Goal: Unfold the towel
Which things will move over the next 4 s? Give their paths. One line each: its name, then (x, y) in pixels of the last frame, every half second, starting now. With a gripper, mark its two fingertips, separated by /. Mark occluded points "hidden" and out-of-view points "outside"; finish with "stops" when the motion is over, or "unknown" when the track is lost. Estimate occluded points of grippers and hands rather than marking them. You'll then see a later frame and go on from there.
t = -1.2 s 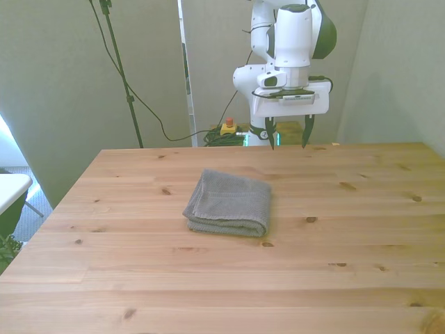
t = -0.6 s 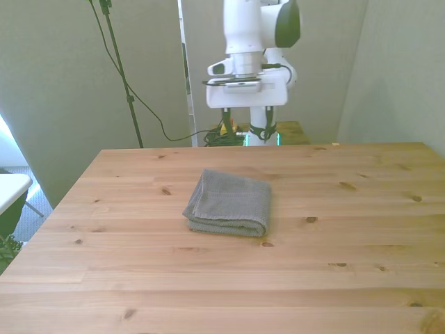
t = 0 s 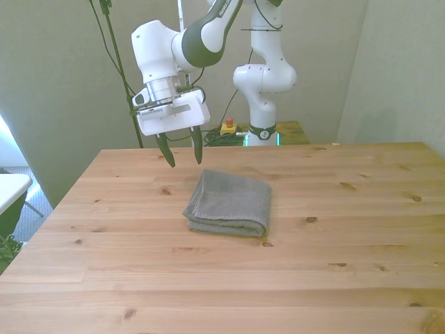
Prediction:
gray towel: (229, 204) (229, 204) (229, 204) (229, 204) (230, 202) (245, 201) (281, 206) (301, 213) (301, 216)
gripper: (172, 160)/(196, 158) (198, 178)/(222, 169) (201, 179)/(225, 170) (204, 179)/(224, 172) (209, 176)/(217, 173) (252, 160)/(252, 160) (334, 156)/(334, 156) (346, 173)/(346, 173) (341, 173)/(353, 164)

